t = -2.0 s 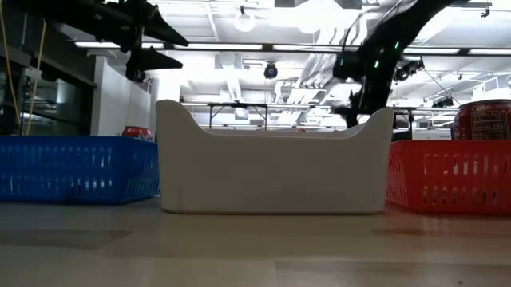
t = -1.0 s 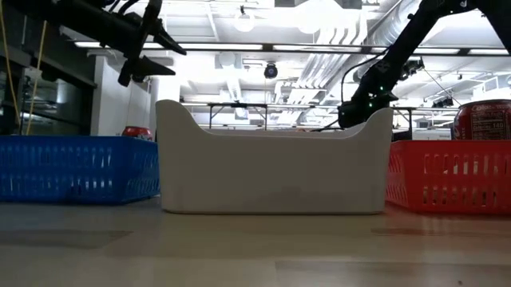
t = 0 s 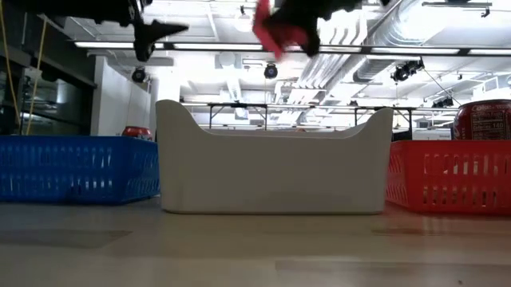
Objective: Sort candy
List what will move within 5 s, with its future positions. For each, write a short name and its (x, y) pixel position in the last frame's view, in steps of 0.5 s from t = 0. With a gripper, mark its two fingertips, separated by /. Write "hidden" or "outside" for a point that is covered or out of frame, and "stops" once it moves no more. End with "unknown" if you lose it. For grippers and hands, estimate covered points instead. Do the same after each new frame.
red candy packet: (276, 28) hidden hidden hidden hidden (272, 110) (302, 135) stops
robot's left gripper: (188, 25)/outside outside outside outside (213, 6)/(213, 6) (231, 143)/(231, 143) (228, 82)/(228, 65) (205, 118)/(213, 116) (184, 169)/(188, 172) (187, 178)/(188, 180) (237, 106)/(237, 106)
robot's right gripper: (264, 26)/(264, 26) outside outside outside outside outside/(351, 0) outside/(358, 11) (347, 9)/(349, 24) (336, 28)/(347, 41) (335, 32)/(347, 44) (343, 33)/(351, 48)

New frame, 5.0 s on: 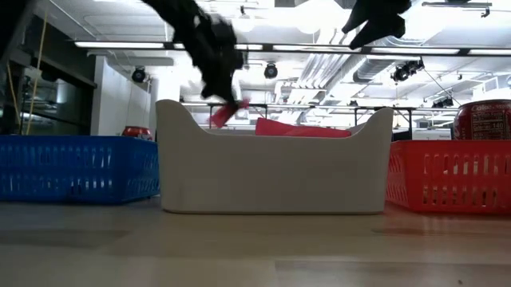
red candy packet: (228, 112) (247, 50) (259, 2) (248, 6) (236, 11) (257, 39) (279, 67) hidden hidden hidden hidden
robot's left gripper: (237, 106)/(237, 106) (274, 6)/(274, 6) outside outside outside (284, 12)/(284, 12) (278, 52)/(279, 41) (251, 25)/outside outside outside outside
robot's right gripper: (343, 33)/(351, 48) (365, 18)/(364, 40) outside outside outside/(310, 1) outside outside outside outside/(311, 1) outside/(319, 13) outside/(324, 22)

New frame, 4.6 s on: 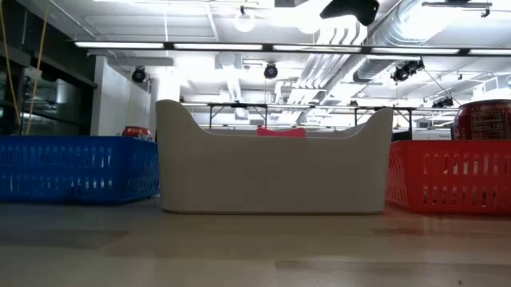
silver and blue candy bar: hidden hidden hidden hidden hidden (125, 3) (101, 87) (70, 170) (64, 187) stops
robot's left gripper: outside outside outside outside outside outside (100, 100)/(100, 100) (91, 124)/(79, 118) (169, 13)/outside outside (183, 37)/(190, 25)
robot's right gripper: outside/(321, 16) outside/(324, 23) outside/(323, 26) outside/(323, 26) outside/(323, 26) (322, 1)/(323, 28) (319, 3)/(324, 30) (319, 3)/(324, 30) outside/(317, 25) (325, 63)/(344, 71) (376, 148)/(393, 143)

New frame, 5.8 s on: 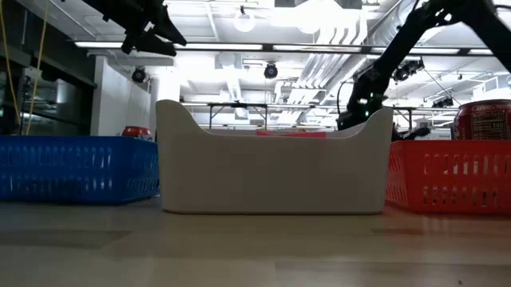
robot's right gripper: (404, 178)/(416, 172) (414, 177)/(421, 171) (417, 186)/(417, 186) (390, 156)/(390, 156) (400, 167)/(410, 164) (406, 184)/(423, 177) (418, 181)/(420, 180) (415, 173)/(416, 173) (413, 185)/(413, 185) (375, 170)/(375, 170) (381, 163)/(393, 164)

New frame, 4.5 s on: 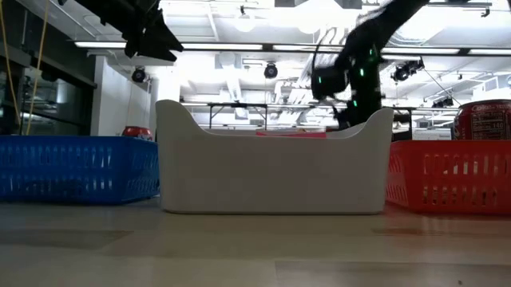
silver and blue candy bar: hidden hidden hidden hidden (256, 53) hidden (157, 16) (91, 59) (64, 172) stops
robot's left gripper: (176, 59)/(182, 50) (177, 59)/(184, 47) (193, 26)/(198, 5) (206, 1)/outside (179, 15)/outside (178, 1)/outside outside (186, 0)/outside stops
robot's right gripper: (372, 166)/(372, 166) (381, 165)/(394, 166) (377, 185)/(397, 188) (372, 188)/(374, 189) (261, 81)/(261, 81) outside (155, 13)/(155, 13) (83, 52)/(92, 60) (92, 76)/(118, 93) (250, 89)/(250, 99) outside

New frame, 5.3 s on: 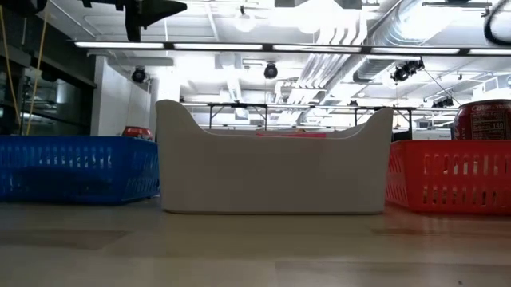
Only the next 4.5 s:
silver and blue candy bar: hidden hidden hidden hidden hidden hidden hidden (178, 7) (137, 60) (86, 127)
robot's left gripper: (187, 3)/outside (187, 6)/outside (187, 6)/outside (188, 0)/outside outside outside (222, 0)/outside (191, 14)/(191, 13) (76, 90)/(76, 89) (57, 147)/(50, 143)
robot's right gripper: outside outside outside outside outside outside outside outside outside/(290, 19) (288, 7)/(296, 28)

